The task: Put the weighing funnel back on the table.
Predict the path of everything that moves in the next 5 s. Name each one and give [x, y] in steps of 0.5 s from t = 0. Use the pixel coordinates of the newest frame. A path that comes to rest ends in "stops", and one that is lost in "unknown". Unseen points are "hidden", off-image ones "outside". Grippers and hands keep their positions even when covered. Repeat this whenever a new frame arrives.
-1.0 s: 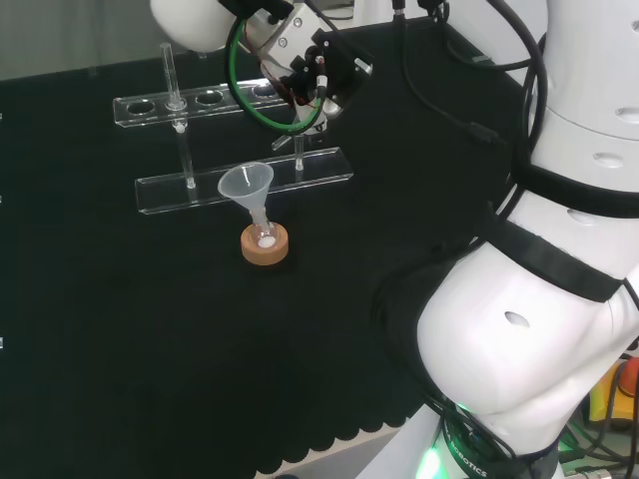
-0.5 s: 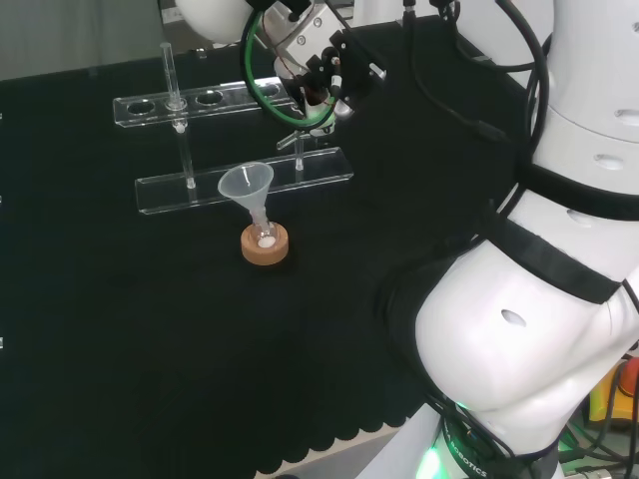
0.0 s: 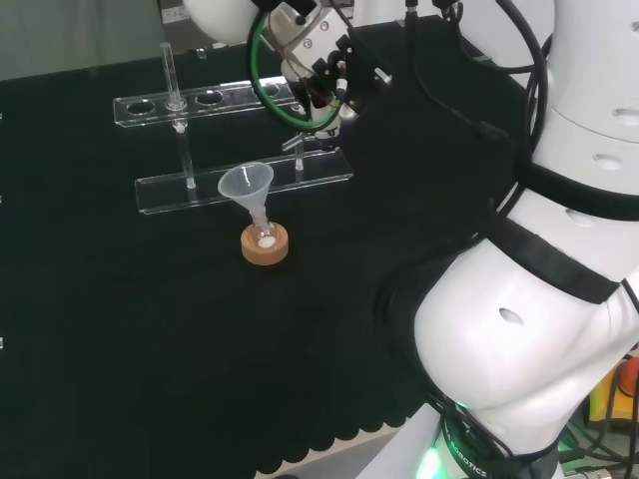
glass weighing funnel: [309, 136] [328, 139] [338, 147] [344, 157] [350, 172] [350, 182] [348, 192] [348, 197] [345, 201] [341, 204] [339, 206]
robot's hand: [331, 128] [350, 134] [358, 144] [362, 157] [368, 173] [368, 185] [365, 194] [364, 200] [361, 201] [356, 205] [355, 208]

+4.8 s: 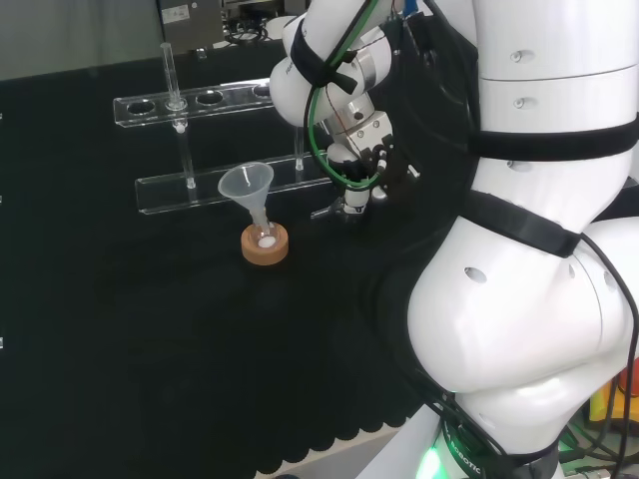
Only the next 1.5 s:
robot's hand: [354, 207] [356, 211] [352, 202] [355, 191]

